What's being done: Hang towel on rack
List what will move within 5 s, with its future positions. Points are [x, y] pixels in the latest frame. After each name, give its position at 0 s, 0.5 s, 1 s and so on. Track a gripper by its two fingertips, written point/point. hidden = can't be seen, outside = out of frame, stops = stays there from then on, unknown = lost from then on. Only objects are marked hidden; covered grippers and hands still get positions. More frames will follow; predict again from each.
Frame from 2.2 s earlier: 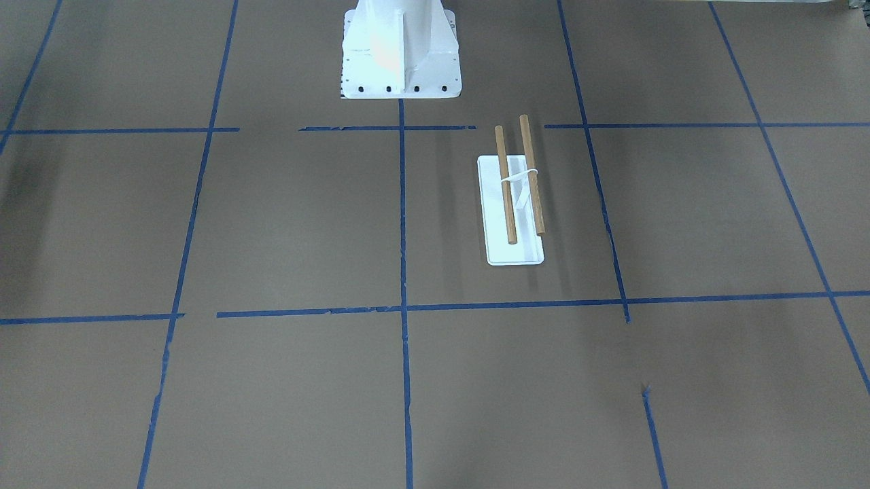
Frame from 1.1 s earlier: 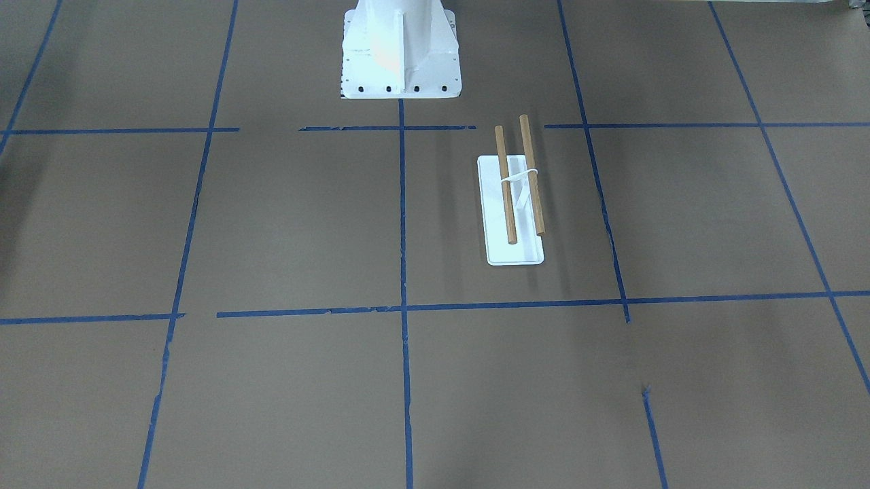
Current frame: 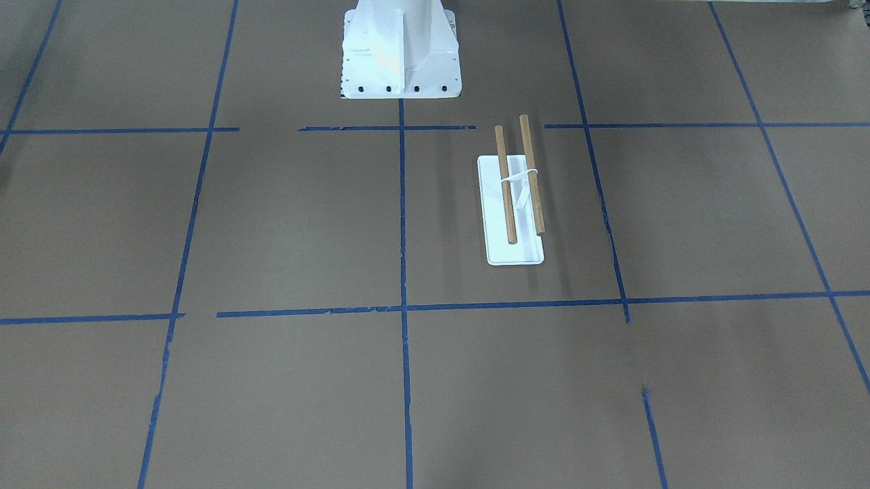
purple towel: hidden hidden hidden hidden [18, 299] [154, 278] [300, 215] [408, 150] [423, 129] [435, 110] [436, 106]
robot's left gripper: outside outside outside outside outside outside outside/[842, 203] [821, 210]/[800, 184] [698, 208]/[691, 180] [542, 193]/[523, 185] [484, 166]/[460, 166]
robot's right gripper: outside outside outside outside outside [146, 259]/[137, 264] [330, 189]/[323, 194] [406, 137]/[400, 142] [422, 117]/[416, 122] [433, 97]/[427, 103] [436, 92]/[430, 97]

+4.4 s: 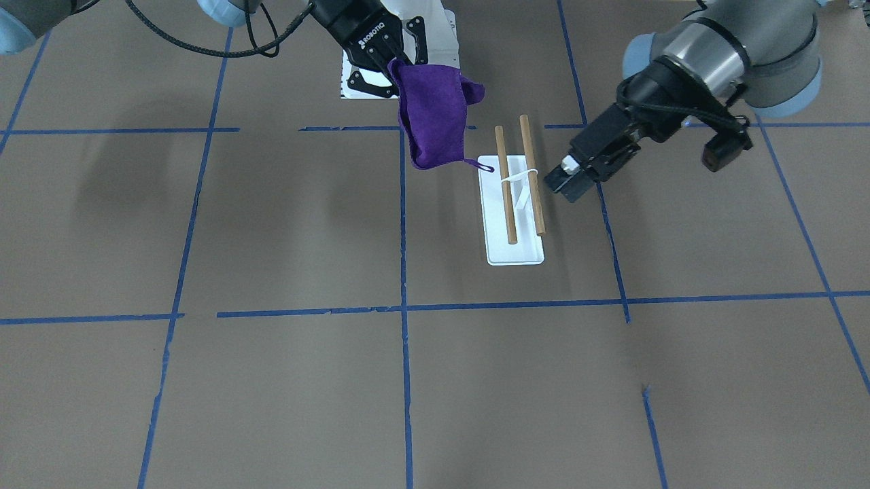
purple towel: [435, 111] [436, 106] [436, 103] [434, 103] [431, 103] [429, 105] [426, 103] [434, 149] [435, 180] [417, 170] [420, 162]
robot's left gripper: [569, 199]/[554, 187] [488, 171]/[464, 170] [473, 142]/[447, 141] [463, 134]/[434, 133] [452, 130]/[425, 129] [438, 131]/[426, 130] [430, 125]/[429, 125] [435, 119]/[434, 119] [441, 117]/[441, 117] [414, 117]/[413, 117] [410, 117]/[409, 117]
robot's right gripper: [431, 101]/[425, 107] [436, 92]/[430, 97] [434, 95]/[428, 100] [434, 94]/[428, 100] [435, 94]/[429, 99] [435, 94]/[429, 99] [434, 92]/[428, 98] [420, 63]/[383, 97] [349, 69]/[302, 107] [232, 132]/[172, 159] [123, 178]/[49, 191]

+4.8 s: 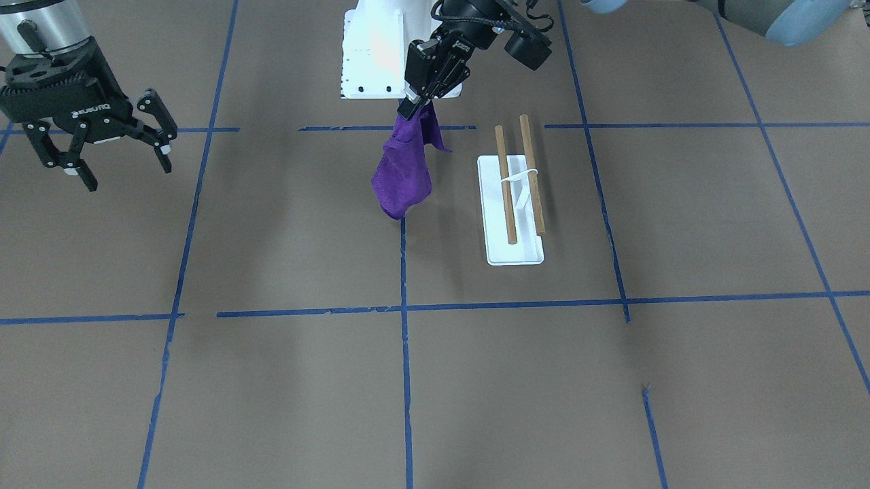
purple towel: [405, 163] [447, 161] [488, 158] [519, 159] [518, 172] [517, 184] stops
robot's left gripper: [403, 117]/[402, 117] [436, 109]/[435, 109] [504, 112]/[503, 112] [582, 134]/[581, 135] [624, 165]/[623, 165] [641, 173]/[622, 181] [677, 165]/[625, 181] [781, 181]/[712, 192] outside/[834, 205] outside outside
robot's right gripper: [161, 168]/[90, 184] [56, 183]/outside [2, 191]/outside outside outside outside outside outside outside outside outside

